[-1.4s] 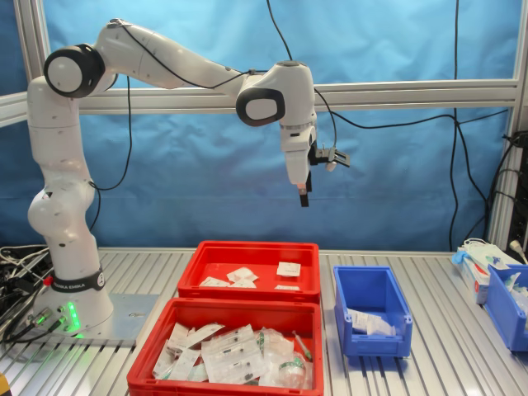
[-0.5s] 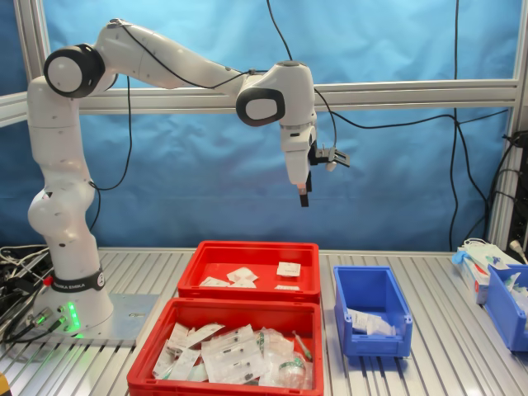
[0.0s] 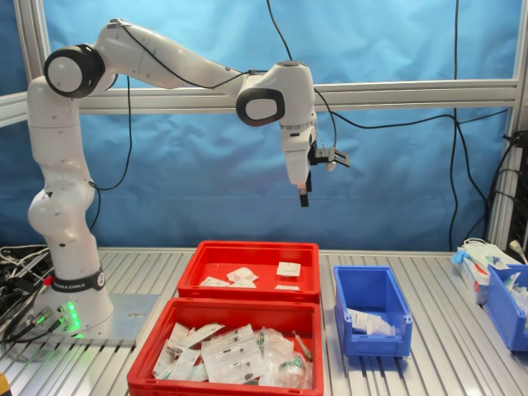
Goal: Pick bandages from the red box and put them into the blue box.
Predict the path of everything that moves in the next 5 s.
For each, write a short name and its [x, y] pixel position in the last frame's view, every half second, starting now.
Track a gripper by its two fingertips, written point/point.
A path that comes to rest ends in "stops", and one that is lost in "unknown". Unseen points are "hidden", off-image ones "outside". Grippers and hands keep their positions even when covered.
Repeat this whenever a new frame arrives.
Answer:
gripper: [304, 200]/[308, 187] [304, 200]/[308, 187] [304, 200]/[308, 187] [304, 201]/[308, 188] [302, 211]/[306, 197] [305, 235]/[310, 222] [305, 253]/[310, 239] [307, 264]/[312, 250] [306, 265]/[310, 251] stops

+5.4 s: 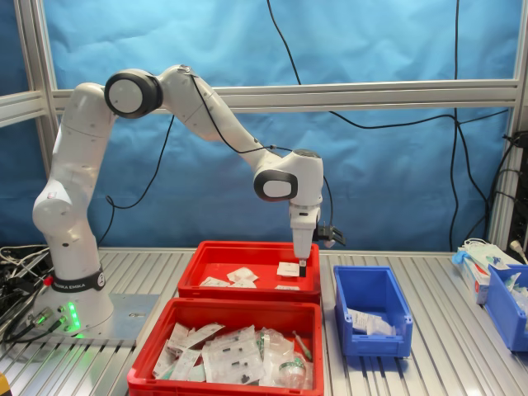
gripper: [303, 270]/[305, 256] [301, 272]/[303, 258] [300, 276]/[301, 263] [299, 278]/[300, 264] [297, 282]/[298, 269] [295, 288]/[297, 274] [298, 293]/[299, 279] stops

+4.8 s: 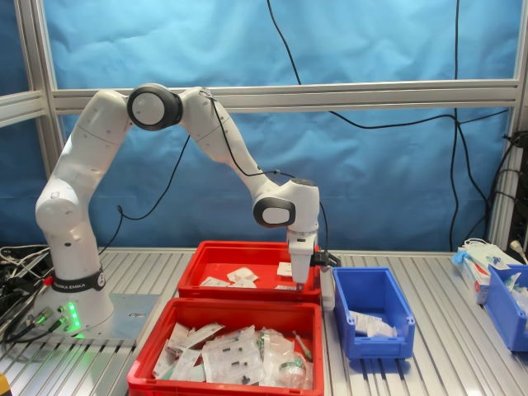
gripper: [300, 295]/[302, 282] [301, 295]/[302, 282] [294, 298]/[295, 284] [292, 298]/[293, 285] [291, 299]/[292, 286] [291, 299]/[292, 286] [291, 299]/[292, 286] [291, 297]/[292, 288] stops

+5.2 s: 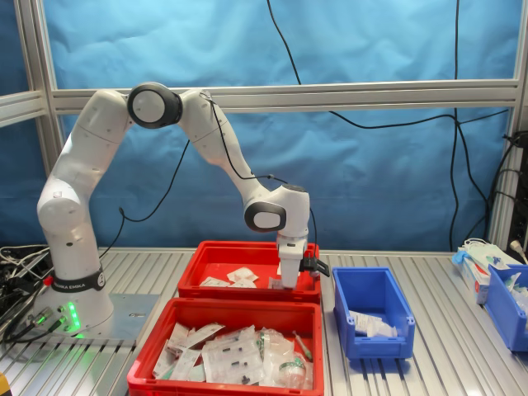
white square bandage packet: [282, 289] [295, 273] [307, 257] [319, 242] [338, 238] [357, 235] [363, 248] [370, 258] [377, 253] [370, 278] [361, 312]
gripper: [289, 294]/[289, 292] [288, 283]/[288, 281] [299, 263]/[300, 261] [327, 245]/[327, 243] [347, 233]/[348, 231] [365, 237]/[365, 235] [371, 250]/[372, 248] [377, 261]/[378, 259] [386, 253]/[386, 251] [386, 251]/[387, 249] [383, 255]/[384, 249]

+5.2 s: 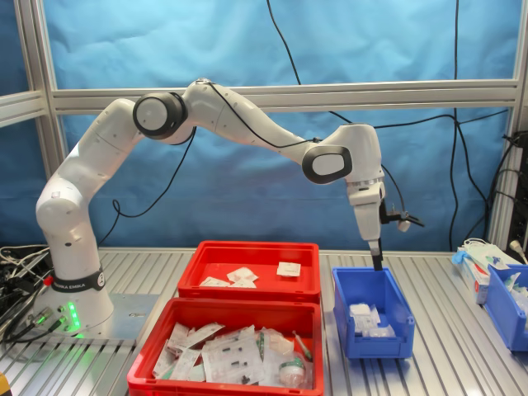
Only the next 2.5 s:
gripper: [375, 260]/[377, 252] [373, 241]/[374, 233] [371, 213]/[373, 204] [353, 197]/[354, 186] [334, 191]/[335, 181] [312, 188]/[316, 178]

